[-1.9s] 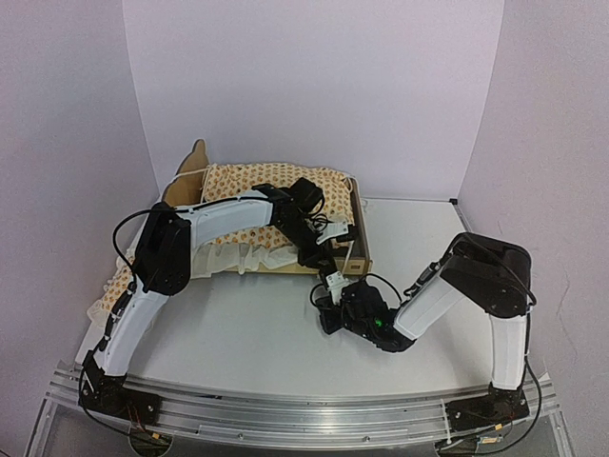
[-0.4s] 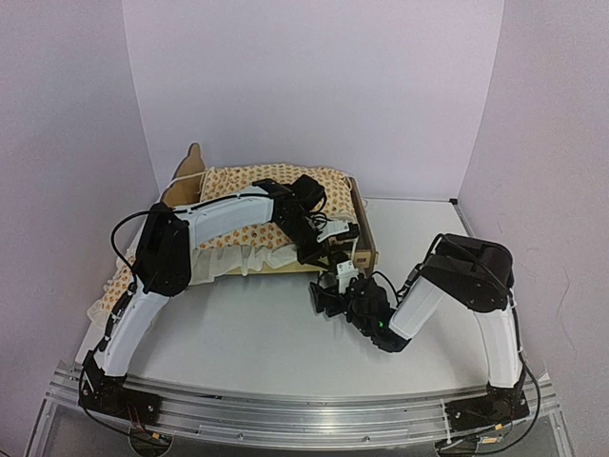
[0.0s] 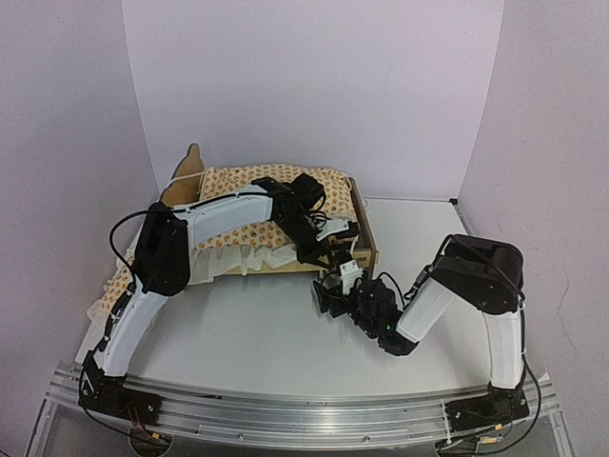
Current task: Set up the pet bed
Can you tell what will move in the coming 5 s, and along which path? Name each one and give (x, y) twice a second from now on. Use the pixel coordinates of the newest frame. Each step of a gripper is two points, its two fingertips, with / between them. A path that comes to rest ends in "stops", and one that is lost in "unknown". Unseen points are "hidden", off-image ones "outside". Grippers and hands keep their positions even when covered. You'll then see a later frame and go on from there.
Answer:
robot's left gripper: (332, 266)/(332, 268) (333, 262)/(334, 263) (334, 259)/(334, 261) (331, 267)/(332, 268) (325, 271)/(325, 273) (327, 266)/(327, 276) (329, 248)/(325, 267) (313, 252)/(307, 272) (340, 241)/(332, 270) (346, 256)/(345, 259) (338, 249)/(337, 250)
robot's right gripper: (316, 282)/(345, 270) (313, 276)/(343, 264) (314, 268)/(332, 261) (323, 275)/(323, 275) (317, 305)/(318, 305) (316, 315)/(316, 315) (325, 324)/(325, 324) (336, 305)/(336, 305) (337, 266)/(337, 267) (336, 255)/(338, 255) (372, 279)/(396, 290)

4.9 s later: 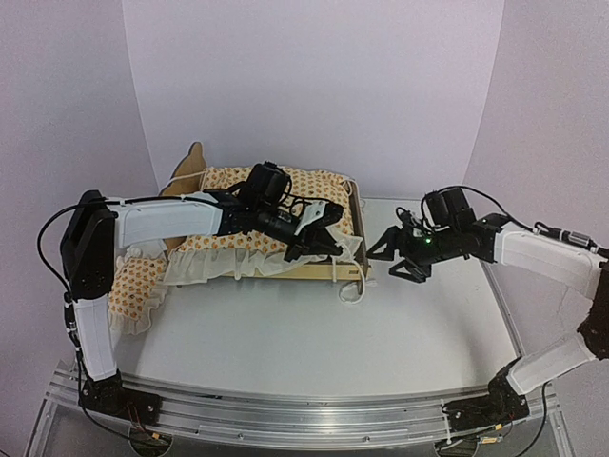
robot's left gripper: (341, 251)/(341, 252) (327, 239)/(327, 240) (324, 238)/(324, 239) (324, 235)/(324, 236) (324, 235)/(324, 236) (321, 233)/(321, 234) stops
robot's right gripper: (366, 256)/(388, 273) (342, 290)/(358, 287) (336, 296)/(351, 292) (333, 297)/(342, 295) (339, 297)/(340, 297) (328, 296)/(328, 296) (353, 294)/(365, 295) (357, 298)/(372, 301) (355, 297)/(356, 297) (354, 249)/(354, 249) (344, 229)/(345, 229)

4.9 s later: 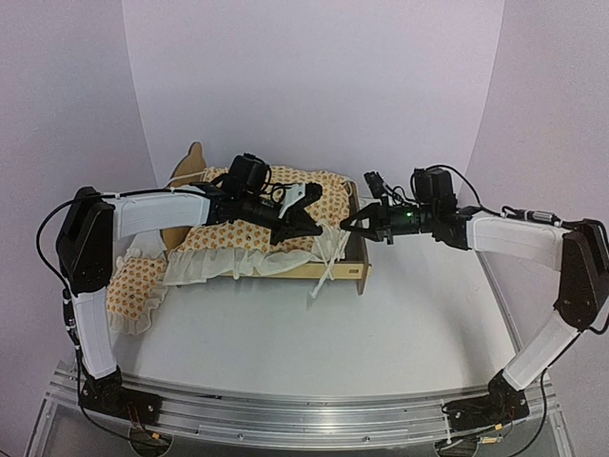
robot's left gripper: (320, 231)/(320, 231) (323, 241)/(323, 242) (340, 269)/(340, 270) (337, 270)/(337, 271) (328, 269)/(328, 270) (327, 265)/(327, 266) (323, 261)/(323, 262) (330, 277)/(329, 278) (327, 286)/(326, 287) (344, 273)/(344, 273) (348, 256)/(348, 257)
robot's right gripper: (342, 226)/(342, 226) (347, 293)/(347, 293) (369, 310)/(380, 318) (359, 300)/(373, 302) (339, 326)/(347, 326) (331, 325)/(331, 325) (349, 257)/(349, 257) (314, 248)/(314, 248) (297, 273)/(310, 275) (323, 255)/(342, 257) (368, 272)/(380, 275)

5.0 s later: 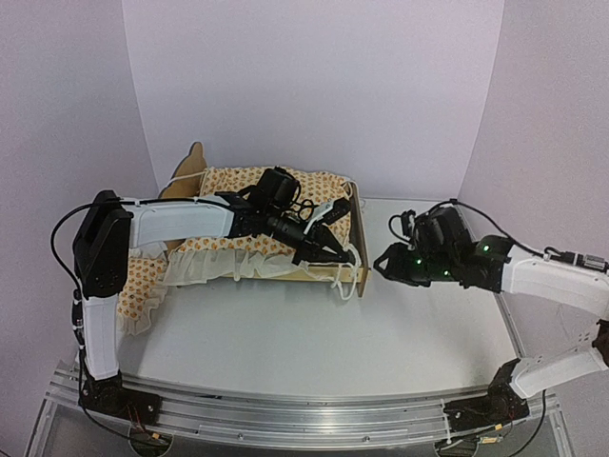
robot's left gripper: (347, 258)/(347, 259) (348, 250)/(348, 251) (348, 250)/(348, 251) (348, 250)/(348, 251) (345, 246)/(345, 247) (340, 251)/(340, 252) (328, 279)/(323, 293) (316, 302)/(298, 326) (348, 285)/(354, 294) (337, 289)/(348, 295) (347, 290)/(348, 291)
robot's right gripper: (373, 266)/(385, 269) (300, 295)/(313, 281) (303, 291)/(309, 271) (320, 280)/(321, 279) (314, 282)/(314, 282) (322, 316)/(322, 316) (345, 307)/(345, 307) (348, 306)/(348, 306) (364, 298)/(364, 298) (362, 299)/(362, 299) (359, 301)/(359, 301)

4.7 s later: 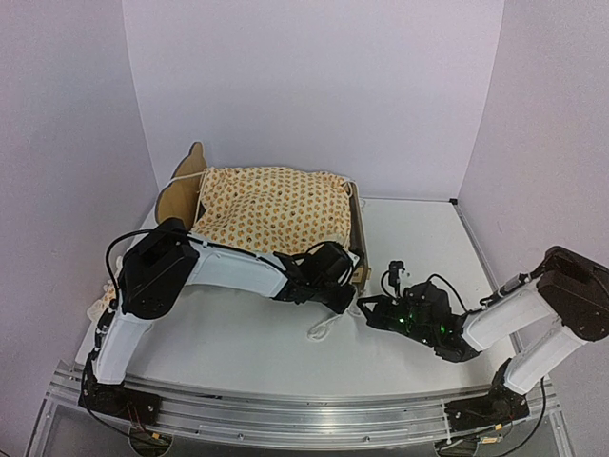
robot's left gripper: (342, 292)/(350, 297) (343, 296)/(343, 297) (342, 285)/(342, 285) (343, 290)/(344, 290) (345, 292)/(345, 292) (338, 285)/(339, 304) (313, 272)/(301, 298) (315, 271)/(308, 283) (319, 277)/(312, 287) (323, 275)/(316, 284) (317, 282)/(317, 282)
robot's right gripper: (359, 301)/(359, 301) (355, 293)/(356, 293) (353, 285)/(353, 285) (338, 284)/(338, 284) (324, 286)/(324, 286) (320, 290)/(320, 290) (318, 289)/(318, 289) stops

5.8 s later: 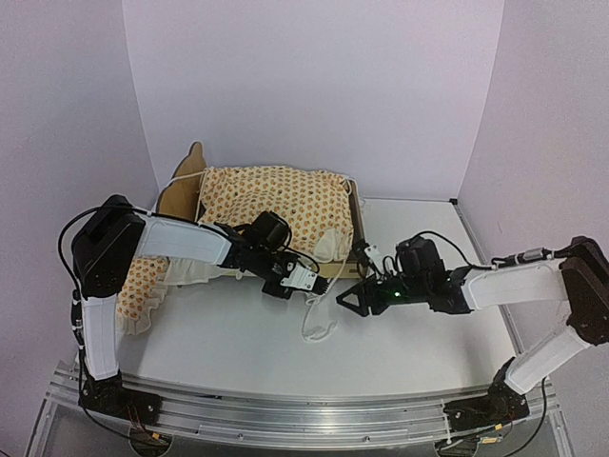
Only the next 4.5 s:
robot's left gripper: (307, 289)/(307, 290) (287, 286)/(287, 287) (278, 287)/(278, 288) (303, 275)/(303, 276) (305, 275)/(304, 275) (302, 314)/(301, 314) (293, 333)/(292, 334) (313, 333)/(313, 333) (359, 342)/(353, 355) (331, 266)/(319, 307)
robot's right gripper: (337, 300)/(351, 291) (318, 335)/(331, 315) (308, 333)/(320, 314) (322, 338)/(323, 338) (400, 234)/(400, 234) (421, 182)/(421, 182) (417, 183)/(417, 183) (423, 226)/(423, 226) (425, 320)/(436, 326) (396, 224)/(418, 234)

